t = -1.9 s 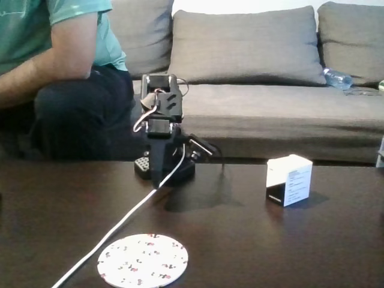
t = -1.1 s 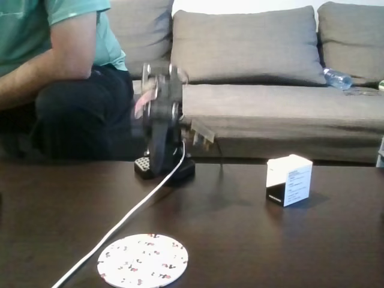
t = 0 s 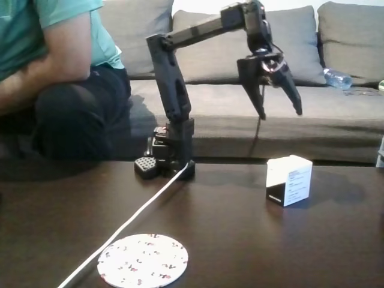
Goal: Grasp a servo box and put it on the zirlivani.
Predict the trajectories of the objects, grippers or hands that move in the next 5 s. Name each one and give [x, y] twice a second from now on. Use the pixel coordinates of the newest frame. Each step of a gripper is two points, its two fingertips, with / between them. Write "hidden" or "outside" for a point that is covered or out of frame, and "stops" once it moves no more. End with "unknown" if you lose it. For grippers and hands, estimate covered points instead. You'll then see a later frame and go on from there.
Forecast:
white servo box: [289, 180] [289, 180] [289, 180] [289, 180] [286, 177] [286, 177] [286, 177] [286, 177] [283, 175] [280, 171] [277, 169]
gripper: [266, 119]/[298, 117] [270, 139]/[301, 142] [265, 151]/[293, 159] [261, 152]/[288, 163] [270, 150]/[300, 159] [272, 149]/[302, 158] [264, 160]/[293, 171] [259, 166]/[287, 179] [261, 164]/[290, 175] [261, 165]/[280, 172] [261, 165]/[278, 171]

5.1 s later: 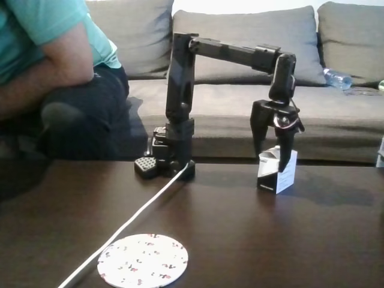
white servo box: [277, 169] [288, 155] [288, 145] [234, 150] [163, 168] [146, 200] [133, 205] [133, 211] [125, 232] [123, 236] [123, 236]
gripper: [261, 165]/[278, 171] [275, 150]/[289, 153] [268, 141]/[283, 143] [210, 148]/[218, 151] [136, 160]/[135, 162] [126, 191]/[123, 196] [115, 194]/[110, 201] [114, 197]/[109, 205] [115, 202]/[107, 218] [115, 202]/[106, 218] [136, 167]/[133, 174]

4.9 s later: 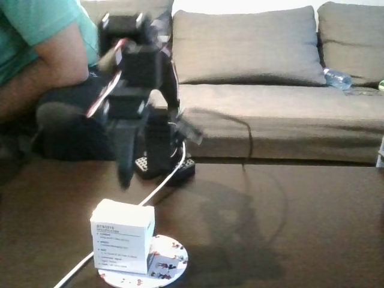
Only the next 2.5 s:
gripper: [130, 179]/[127, 191] [154, 133]/[154, 133] [177, 175]/[177, 175] [163, 188]/[163, 188] [172, 186]/[172, 186] [172, 186]/[172, 186]

